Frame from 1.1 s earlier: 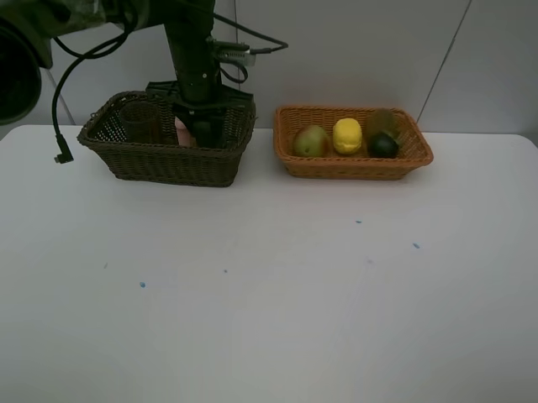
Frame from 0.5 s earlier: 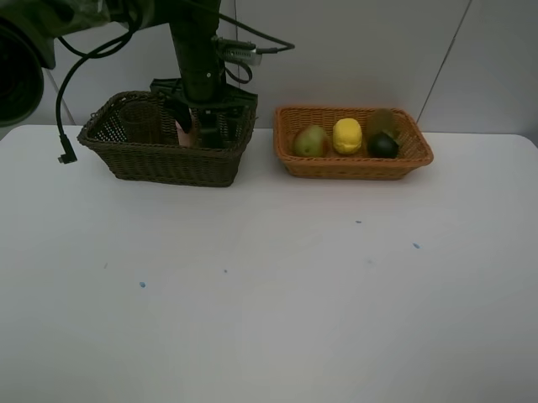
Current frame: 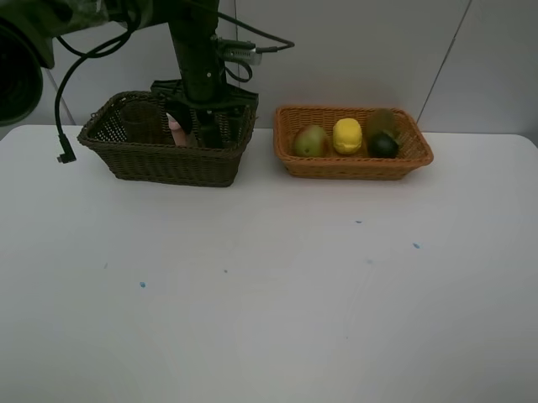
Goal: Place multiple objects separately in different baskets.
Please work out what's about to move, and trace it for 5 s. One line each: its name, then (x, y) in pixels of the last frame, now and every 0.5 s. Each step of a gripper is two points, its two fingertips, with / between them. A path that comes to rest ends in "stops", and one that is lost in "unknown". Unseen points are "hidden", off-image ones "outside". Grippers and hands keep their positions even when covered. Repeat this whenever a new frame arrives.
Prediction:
black gripper: (188, 134)/(233, 139) (186, 121)/(232, 126) (181, 92)/(231, 97) outside outside outside outside outside outside outside outside

